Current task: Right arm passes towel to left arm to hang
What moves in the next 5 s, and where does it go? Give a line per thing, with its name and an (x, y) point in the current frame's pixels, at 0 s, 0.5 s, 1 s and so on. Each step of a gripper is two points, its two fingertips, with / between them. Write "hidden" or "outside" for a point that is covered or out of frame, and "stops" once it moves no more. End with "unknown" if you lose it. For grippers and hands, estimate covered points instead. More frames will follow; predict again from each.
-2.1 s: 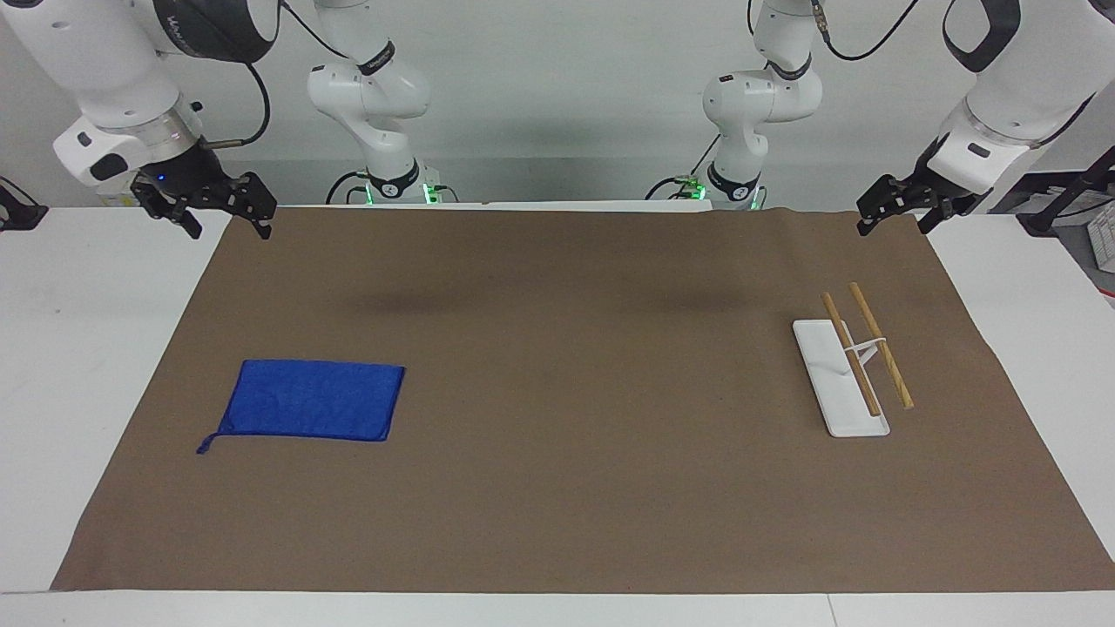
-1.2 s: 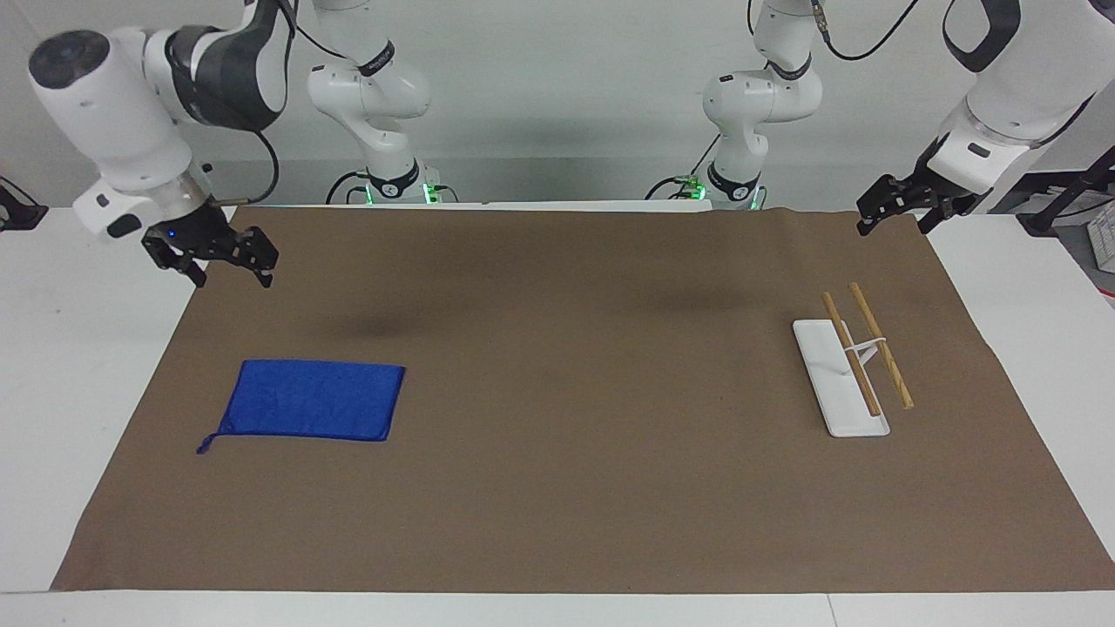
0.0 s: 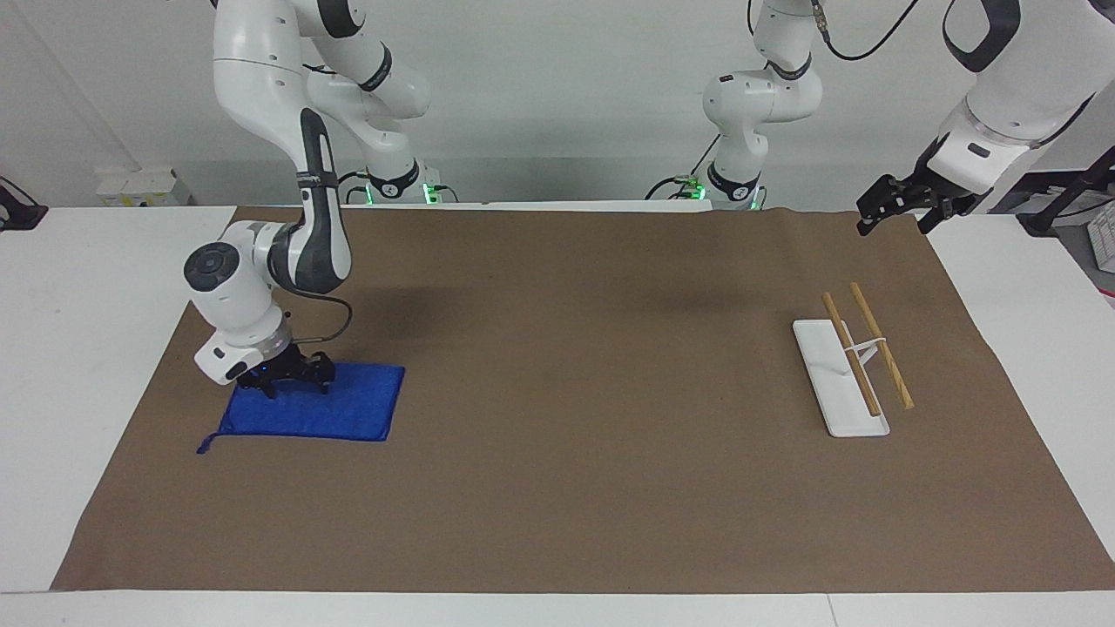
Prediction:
blue towel: (312, 401) (312, 402) (335, 396) (374, 385) (499, 341) (616, 301) (717, 276) (735, 272) (732, 257) stops
robot's left gripper: (866, 231)/(922, 228) (866, 231)/(922, 228) (866, 231)/(922, 228) (866, 231)/(922, 228) (851, 241)/(896, 226) (810, 285)/(810, 251) (773, 305)/(758, 267) (794, 313)/(770, 276) (782, 314)/(760, 276) (753, 305)/(742, 273) (748, 291)/(748, 289)
robot's right gripper: (272, 395)/(322, 391) (287, 397)/(318, 394) (306, 397)/(309, 396) (351, 367)/(354, 368) (492, 319)/(494, 320) (607, 283)/(608, 285) (708, 250)/(709, 252) (719, 246)/(719, 247) (720, 234)/(722, 236) stops

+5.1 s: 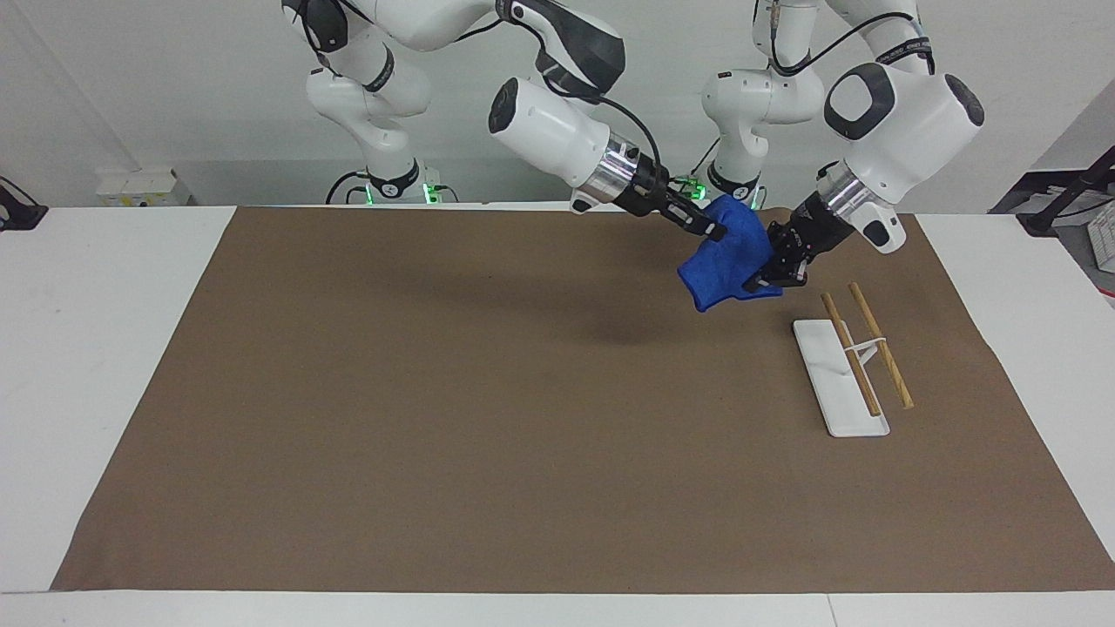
blue towel: (730, 258) (730, 258) (731, 269) (762, 312) (792, 335) (829, 351) (864, 350) (881, 348) (890, 349) (882, 352) (872, 358)
robot's left gripper: (748, 290)/(748, 289) (749, 290)/(749, 289) (756, 293)/(755, 292) (783, 306)/(783, 305) (824, 322)/(824, 321) (862, 337)/(861, 337) (906, 337)/(905, 337) (943, 339)/(942, 338) (962, 339)/(961, 339) (947, 340)/(946, 339) (967, 341)/(949, 328)
robot's right gripper: (721, 233)/(722, 234) (719, 232)/(724, 235) (702, 224)/(728, 241) (637, 281)/(678, 277) (484, 335)/(531, 323) (321, 311)/(375, 311) (245, 265)/(304, 270) (250, 262)/(309, 267) stops

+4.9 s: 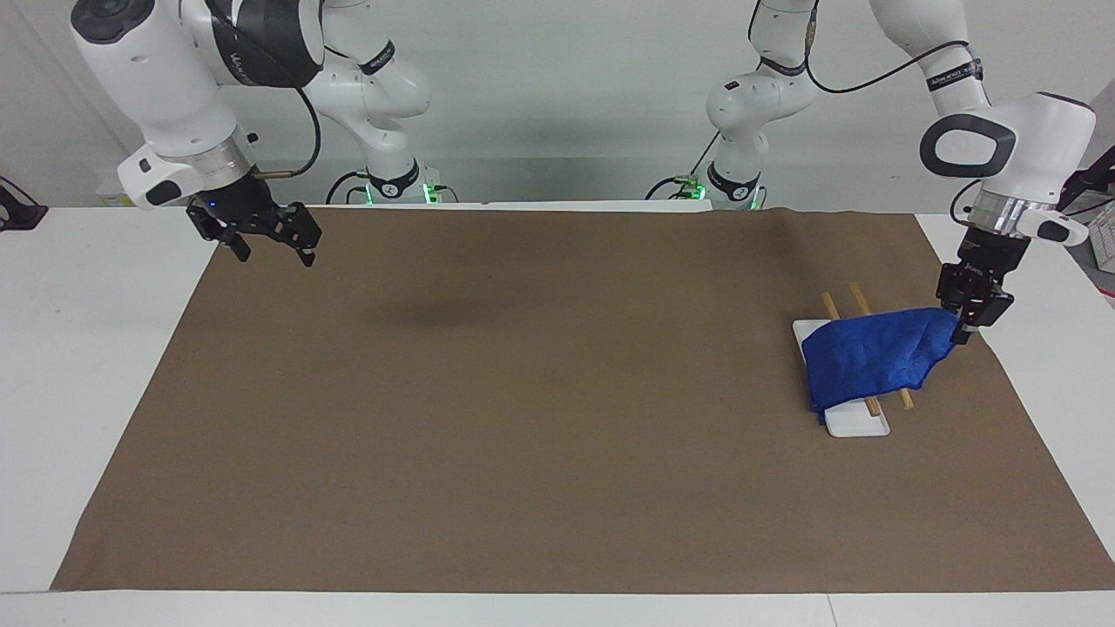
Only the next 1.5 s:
robot's left gripper: (960, 341)/(947, 331) (1008, 336)/(982, 310) (1026, 314)/(1021, 281) (894, 256)/(939, 236)

